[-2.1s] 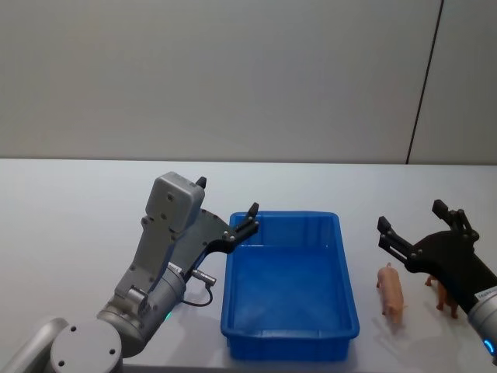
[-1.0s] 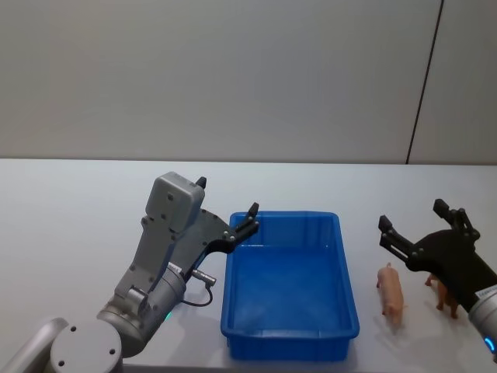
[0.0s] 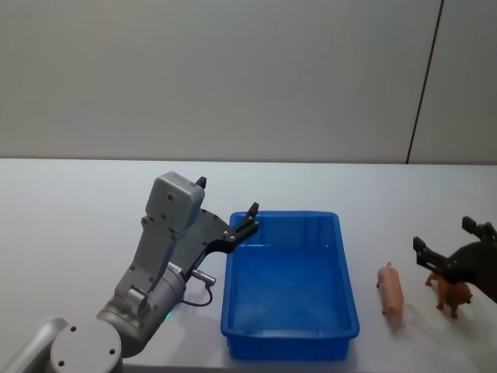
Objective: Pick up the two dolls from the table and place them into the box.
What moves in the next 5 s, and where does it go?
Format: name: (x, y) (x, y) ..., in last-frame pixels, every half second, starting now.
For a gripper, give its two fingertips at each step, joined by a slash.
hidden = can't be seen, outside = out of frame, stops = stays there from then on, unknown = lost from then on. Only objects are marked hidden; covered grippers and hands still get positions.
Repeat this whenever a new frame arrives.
brown toy lion: (448, 289) (448, 289) (448, 289) (448, 289) (447, 282) (437, 251) (398, 229) (344, 264) (290, 297) (267, 294) (268, 294)
robot's right gripper: (415, 246)/(460, 226) (420, 272)/(463, 250) (424, 289)/(465, 266) (430, 293)/(462, 275) (436, 290)/(453, 279) (429, 256)/(447, 246) (381, 231)/(399, 220) (337, 253)/(352, 240) (310, 267)/(336, 245) (313, 270)/(351, 238) (347, 269)/(386, 240)

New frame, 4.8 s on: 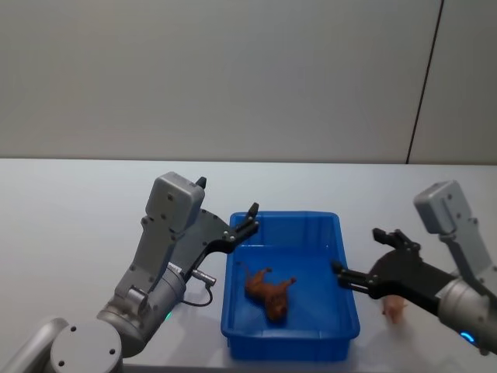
pink toy pig: (391, 294) (391, 294) (391, 294) (390, 292) (389, 291) (388, 256) (372, 237) (320, 284) (305, 310) (304, 315) (304, 315)
robot's right gripper: (334, 268)/(372, 238) (361, 278)/(399, 250) (371, 300)/(409, 273) (373, 312)/(407, 289) (379, 307)/(396, 297) (380, 278)/(395, 271) (363, 241)/(378, 233) (321, 268)/(336, 258) (300, 284)/(332, 260) (332, 263)/(370, 238) (351, 253)/(389, 228)

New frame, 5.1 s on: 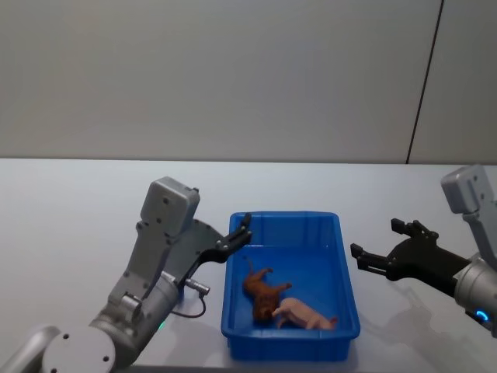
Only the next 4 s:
small blue toy: (166, 288) (166, 288) (166, 288) (166, 288) (166, 288) (167, 288) (171, 281) (188, 247) (225, 213)
robot's left gripper: (193, 191)/(243, 214) (162, 228)/(212, 247) (140, 258)/(187, 275) (137, 263)/(179, 281) (141, 263)/(179, 283) (154, 271)/(185, 290) (165, 274)/(185, 287) (182, 232)/(199, 246) (232, 194)/(250, 212)

